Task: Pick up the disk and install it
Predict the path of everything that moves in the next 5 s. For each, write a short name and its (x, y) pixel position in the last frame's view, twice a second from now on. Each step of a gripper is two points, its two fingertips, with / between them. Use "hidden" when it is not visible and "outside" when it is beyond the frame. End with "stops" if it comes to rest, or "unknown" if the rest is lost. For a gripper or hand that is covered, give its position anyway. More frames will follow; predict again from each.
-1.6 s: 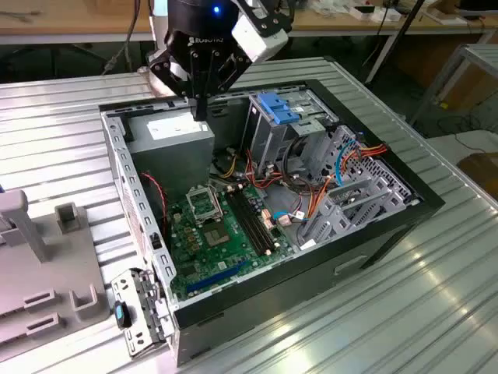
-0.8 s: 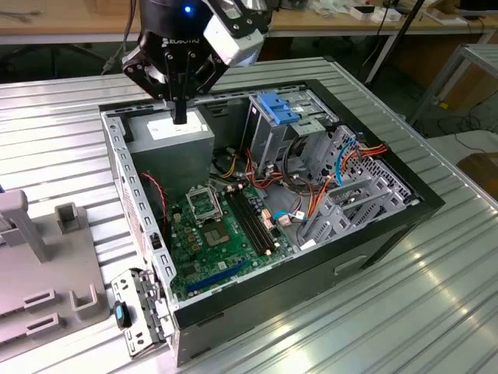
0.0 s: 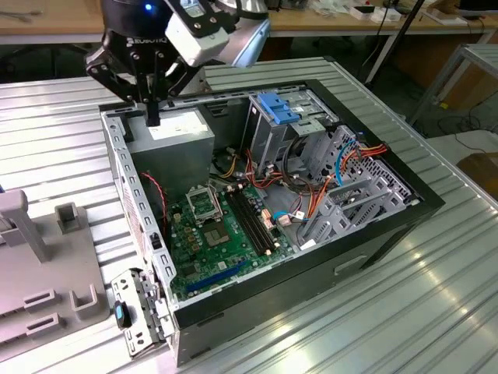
gripper: (151, 123)/(151, 123) (119, 121)/(119, 121) (97, 124)/(97, 124) (73, 128)/(73, 128) (43, 132)/(42, 132) (14, 134)/(13, 134) outside outside outside outside outside

